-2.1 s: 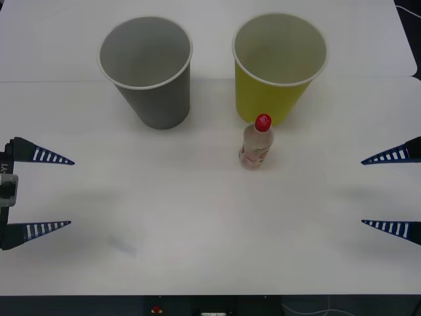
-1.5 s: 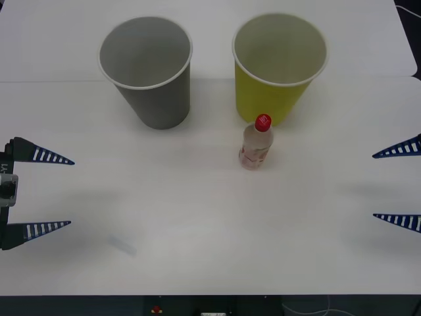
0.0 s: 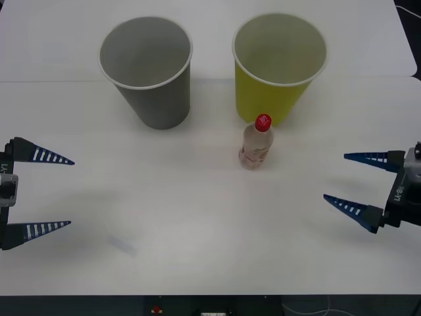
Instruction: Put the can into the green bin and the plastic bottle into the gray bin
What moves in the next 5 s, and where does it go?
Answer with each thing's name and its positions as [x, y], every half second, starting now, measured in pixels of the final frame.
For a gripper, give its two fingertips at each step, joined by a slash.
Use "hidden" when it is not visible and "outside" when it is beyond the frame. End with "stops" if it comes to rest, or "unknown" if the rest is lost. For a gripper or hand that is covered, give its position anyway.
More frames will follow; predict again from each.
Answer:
plastic bottle with red cap: [257, 144] [257, 144] [257, 144] [257, 144] [257, 144] [257, 144] [256, 143] [255, 141] [257, 142] [269, 142] [288, 141]
robot's right gripper: [327, 198]/[344, 161] [300, 189]/[323, 157] [279, 179]/[303, 153] [259, 174]/[284, 148] [243, 168]/[270, 142] [232, 161]/[259, 136] [234, 156]/[255, 137] [240, 150]/[246, 144] [242, 151]/[247, 144] [252, 155]/[257, 148] [269, 159]/[273, 150]

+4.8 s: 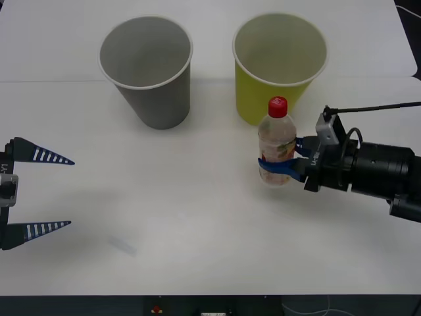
plastic bottle with red cap: [277, 143] [304, 138] [302, 102] [277, 62] [233, 23] [189, 16] [145, 19] [150, 50] [162, 85] [162, 78] [159, 70]
robot's right gripper: [261, 158]/[265, 150] [291, 156]/[294, 148] [292, 128]/[296, 119] [265, 83]/[270, 75] [224, 43]/[229, 35] [166, 23]/[173, 15] [128, 23]/[136, 16] [120, 32]/[141, 10] [128, 36]/[158, 3] [171, 39]/[195, 3] [227, 84]/[243, 39]

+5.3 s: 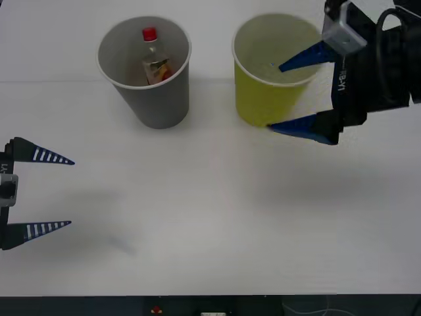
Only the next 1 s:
plastic bottle with red cap: [158, 68] [153, 68] [149, 68]
robot's right gripper: [261, 118]/[273, 67] [317, 172]/[322, 116] [363, 211]/[362, 152]

